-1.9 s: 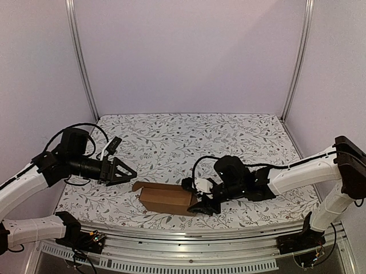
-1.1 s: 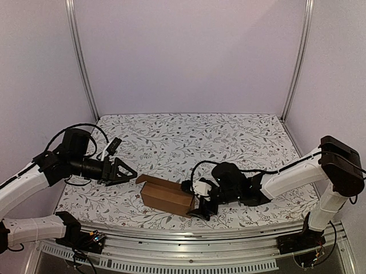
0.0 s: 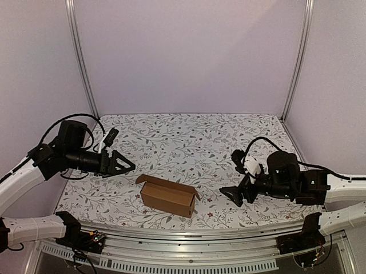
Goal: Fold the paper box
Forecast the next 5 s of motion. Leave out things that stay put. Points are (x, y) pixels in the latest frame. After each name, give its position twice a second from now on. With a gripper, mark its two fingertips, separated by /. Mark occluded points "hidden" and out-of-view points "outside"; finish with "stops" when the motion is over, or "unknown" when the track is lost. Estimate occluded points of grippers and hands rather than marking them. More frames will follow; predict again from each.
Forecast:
brown cardboard box: (168, 196) (168, 196) (168, 196) (168, 196) (168, 196) (168, 196) (169, 198) (175, 202) (179, 203) stops
robot's left gripper: (126, 170)/(135, 167) (127, 170)/(135, 167) (127, 170)/(135, 168) (127, 171)/(135, 169) (127, 171)/(135, 169) (127, 171)/(135, 169) (127, 172)/(135, 169) (132, 172)/(137, 170) (142, 184)/(144, 183) (144, 189)/(147, 188) (147, 192)/(149, 191)
robot's right gripper: (220, 190)/(235, 169) (200, 214)/(213, 193) (183, 213)/(193, 191) (182, 213)/(190, 193) (183, 213)/(191, 196) (185, 211)/(191, 198) (188, 212)/(193, 200) (200, 213)/(202, 199) (203, 214)/(205, 200) stops

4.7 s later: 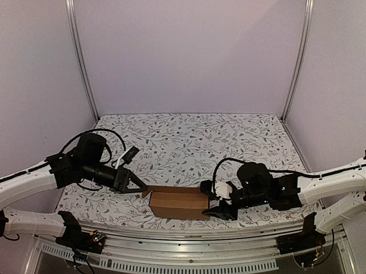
robot's left gripper: (145, 190)/(147, 189) (148, 193)/(149, 193) (149, 193)/(150, 193) (150, 193)/(150, 193) (150, 194)/(150, 194) (151, 197)/(151, 197) (151, 201)/(151, 201) (152, 202)/(152, 202) (141, 194)/(148, 196) (145, 193)/(155, 196) (149, 190)/(155, 192)
robot's right gripper: (203, 213)/(205, 199) (203, 212)/(205, 199) (204, 213)/(206, 199) (203, 213)/(206, 200) (203, 213)/(206, 200) (203, 214)/(206, 201) (199, 213)/(203, 201) (197, 211)/(202, 195) (200, 212)/(207, 190) (207, 200)/(218, 175) (212, 199)/(224, 177)

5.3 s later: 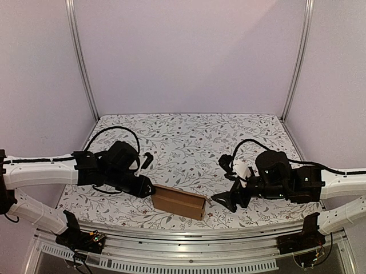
robot's left gripper: (150, 190)/(155, 192) (151, 190)/(155, 191) (152, 189)/(155, 190) (154, 190)/(154, 190) (153, 191)/(153, 191) (148, 190)/(149, 190) stops
robot's right gripper: (212, 197)/(225, 176) (212, 197)/(225, 177) (211, 198)/(224, 178) (210, 200)/(222, 181) (211, 197)/(224, 181) (205, 197)/(218, 181) (197, 196)/(207, 185) (200, 194)/(204, 189) (203, 195)/(205, 193) (203, 194)/(203, 194) (202, 190)/(202, 190)

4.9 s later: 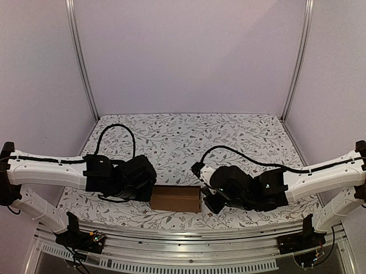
brown cardboard box: (176, 199) (179, 197) (182, 195) (183, 194) (183, 194) stops
robot's right gripper: (202, 191)/(202, 191) (203, 188)/(203, 188) (205, 185)/(205, 185) (205, 185)/(205, 185) (206, 184)/(206, 184) (205, 183)/(205, 183) (205, 182)/(205, 182) (205, 182)/(205, 182) (204, 181)/(204, 181) stops

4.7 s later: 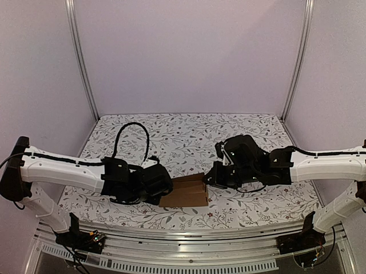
brown cardboard box: (184, 191) (184, 191) (184, 196) (185, 197) (185, 201) (184, 203) (183, 204) (183, 204) (180, 204) stops
robot's left gripper: (153, 190)/(153, 190) (153, 190)/(153, 190) (156, 190)/(156, 190) (157, 190)/(158, 191) (156, 192)/(156, 192) (156, 193)/(156, 193) (156, 195)/(156, 195) (155, 196)/(160, 197) (145, 205)/(155, 207) (147, 190)/(155, 192) (160, 194)/(163, 194)
robot's right gripper: (202, 180)/(202, 180) (202, 180)/(202, 180) (208, 192)/(208, 192) (204, 195)/(210, 194) (203, 182)/(213, 180) (198, 177)/(198, 177) (187, 182)/(187, 182) (183, 187)/(183, 187) (182, 189)/(182, 189) (180, 191)/(180, 191) (181, 191)/(181, 191)

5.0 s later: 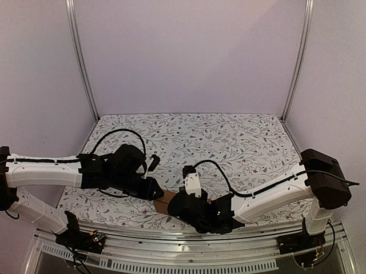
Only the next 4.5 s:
robot's left gripper: (160, 194)/(163, 194) (164, 194)/(165, 194) (166, 193)/(167, 193) (167, 193)/(168, 193) (167, 192)/(168, 192) (167, 192)/(168, 192) (167, 192)/(169, 192) (160, 174)/(169, 175) (160, 168)/(166, 168) (170, 183)/(170, 183)
robot's right gripper: (181, 191)/(181, 191) (184, 191)/(184, 191) (199, 181)/(199, 181) (210, 202)/(210, 202) (210, 205)/(210, 205) (205, 201)/(205, 201) (207, 209)/(207, 209) (201, 202)/(201, 202) (186, 233)/(186, 233) (196, 220)/(196, 220)

